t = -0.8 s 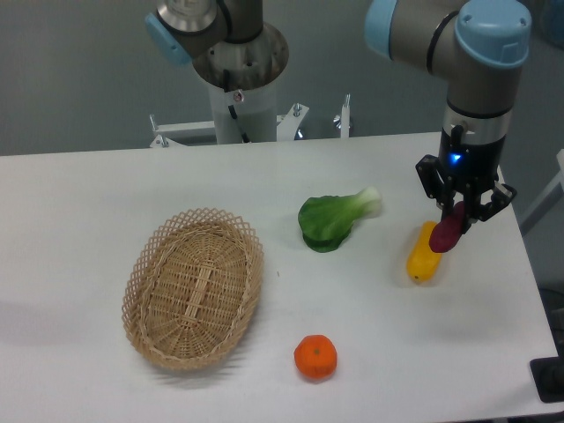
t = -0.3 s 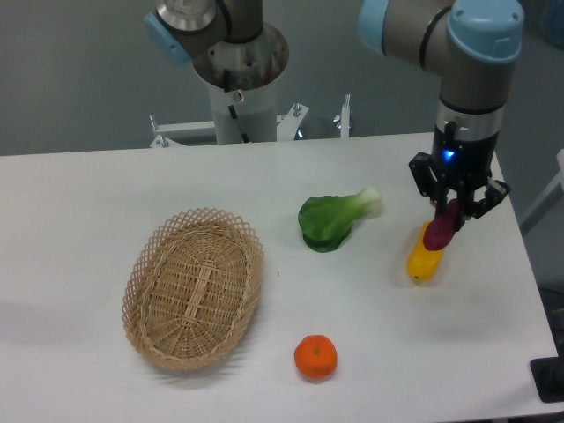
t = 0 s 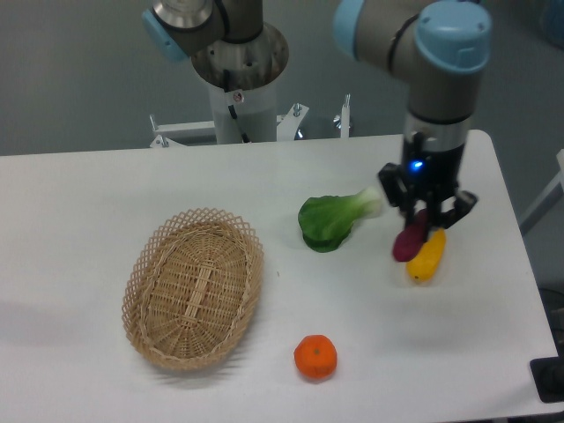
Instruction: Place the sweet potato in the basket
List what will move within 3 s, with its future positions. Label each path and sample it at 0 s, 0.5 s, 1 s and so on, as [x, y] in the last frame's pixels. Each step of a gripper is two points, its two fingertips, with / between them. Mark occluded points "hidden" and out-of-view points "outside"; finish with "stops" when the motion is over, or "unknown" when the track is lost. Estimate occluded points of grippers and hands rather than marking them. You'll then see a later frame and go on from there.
purple sweet potato: [415, 234] [290, 272] [223, 281] [186, 288] [190, 291] stops
gripper: [424, 237]/[411, 231] [303, 274]/[290, 269] [203, 286]/[193, 280] [193, 288]/[184, 281] [203, 295]/[170, 269] [227, 304]/[184, 281] [355, 276]/[301, 260]

